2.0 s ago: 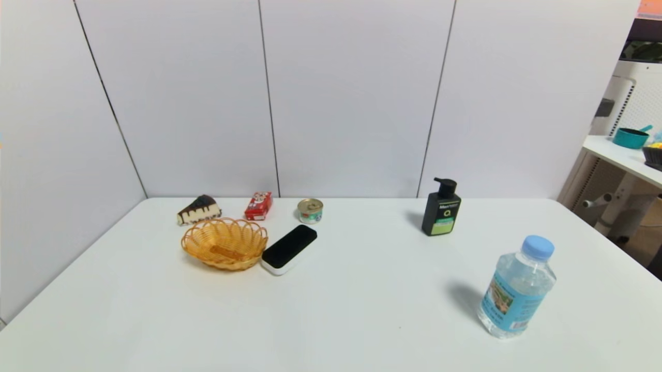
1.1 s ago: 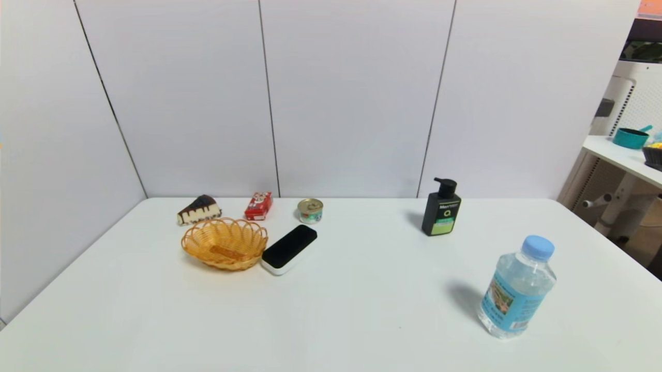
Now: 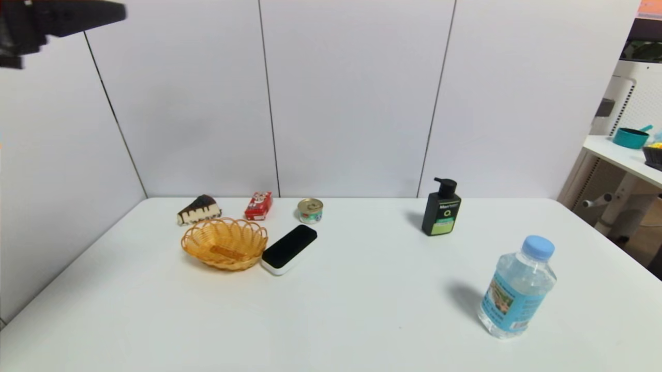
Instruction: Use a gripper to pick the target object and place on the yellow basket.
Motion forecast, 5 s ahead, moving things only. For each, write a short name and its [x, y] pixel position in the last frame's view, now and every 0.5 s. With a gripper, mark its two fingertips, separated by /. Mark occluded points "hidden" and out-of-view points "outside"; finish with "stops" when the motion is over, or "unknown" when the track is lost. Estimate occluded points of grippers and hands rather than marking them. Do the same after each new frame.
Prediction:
small tin can: [309, 211] [309, 211] [309, 211] [309, 211] [309, 211] [309, 211] [309, 211] [309, 210] [309, 208] [299, 204] [267, 194]
robot's left gripper: outside [232, 34]/[276, 49] [278, 111]/[311, 125] [291, 157]/[319, 170] [296, 174]/[322, 187] [297, 184]/[323, 197] [303, 192]/[328, 206] [306, 192]/[331, 206] [309, 195]/[326, 204] [308, 185]/[325, 194] [282, 137]/[304, 146]

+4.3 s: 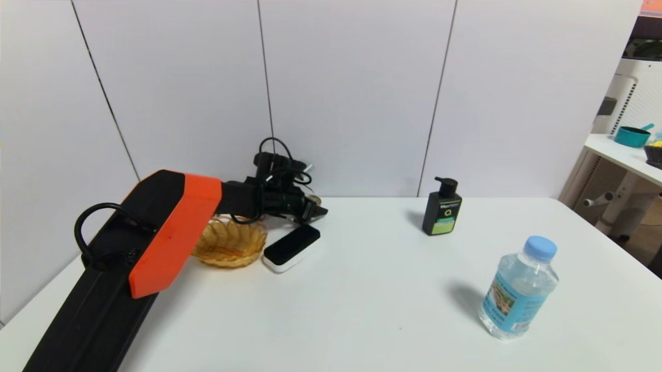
small tin can: [309, 208] [278, 198] [246, 188] [227, 193] [231, 219] [233, 225] [231, 222] [234, 240] stops
robot's left gripper: [309, 193]/[326, 202] [299, 154]/[318, 163] [237, 137]/[263, 146] [218, 177]/[244, 186] [225, 209]/[250, 219] [228, 211]/[252, 219] [225, 208]/[251, 216] [222, 208]/[254, 218] [205, 152]/[245, 164] [109, 101]/[173, 116] [2, 204]/[83, 225]

